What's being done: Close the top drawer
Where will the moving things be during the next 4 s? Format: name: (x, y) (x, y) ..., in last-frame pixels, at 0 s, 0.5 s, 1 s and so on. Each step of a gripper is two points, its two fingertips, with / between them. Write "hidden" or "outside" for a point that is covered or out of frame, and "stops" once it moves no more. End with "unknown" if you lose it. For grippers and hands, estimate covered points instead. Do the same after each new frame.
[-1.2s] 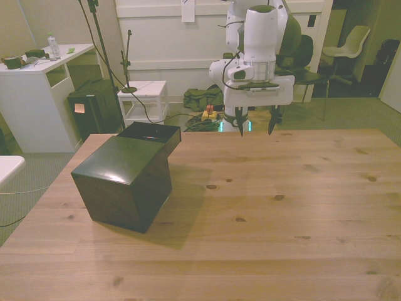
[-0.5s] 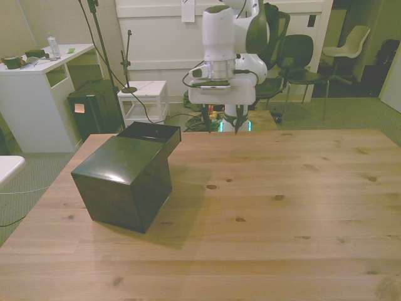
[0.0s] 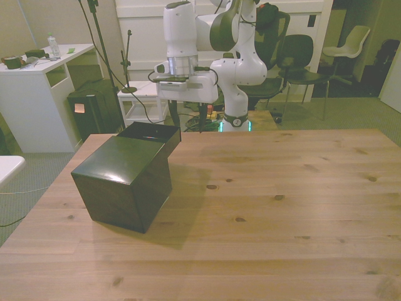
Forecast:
black plastic drawer: (148, 140) (148, 140) (148, 140) (148, 140) (148, 140) (144, 143) (141, 146) hidden hidden
gripper: (183, 127)/(205, 129) (177, 127)/(199, 130) (181, 129)/(195, 131) (182, 129)/(185, 129) (171, 126)/(172, 126) (161, 126)/(161, 126) (153, 131)/(153, 131) (144, 136)/(144, 136) (136, 139)/(136, 139)

